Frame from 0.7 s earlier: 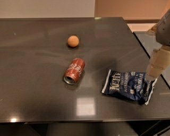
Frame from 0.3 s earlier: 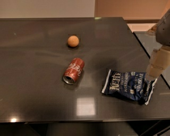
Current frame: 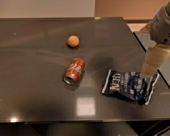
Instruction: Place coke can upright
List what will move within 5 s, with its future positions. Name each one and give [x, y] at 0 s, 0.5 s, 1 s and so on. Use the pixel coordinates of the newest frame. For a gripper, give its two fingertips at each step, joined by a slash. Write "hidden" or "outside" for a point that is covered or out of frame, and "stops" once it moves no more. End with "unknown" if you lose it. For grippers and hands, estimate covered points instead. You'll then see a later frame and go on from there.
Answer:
robot gripper: [140, 31]/[145, 76] [122, 30]/[131, 72] [104, 32]/[117, 72] [87, 36]/[106, 74] [72, 42]/[97, 77] [59, 50]/[90, 81] [54, 58]/[88, 83] [51, 64]/[88, 83] [53, 66]/[90, 82] [57, 68]/[90, 81] [62, 71]/[84, 79]

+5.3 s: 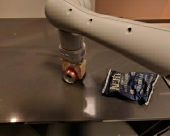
red coke can: [75, 70] [74, 66] [70, 60] [67, 55] [65, 53] [63, 53] [61, 57] [61, 61] [60, 65] stops
robot gripper: [65, 72]/[80, 78] [65, 65]/[78, 74] [62, 57]/[73, 68] [59, 51]/[68, 63] [58, 49]/[64, 61] [57, 49]/[61, 60] [57, 51]/[59, 63] [57, 55]/[58, 66] [57, 58]/[58, 69] [58, 59]/[59, 70] [58, 59]/[60, 70]

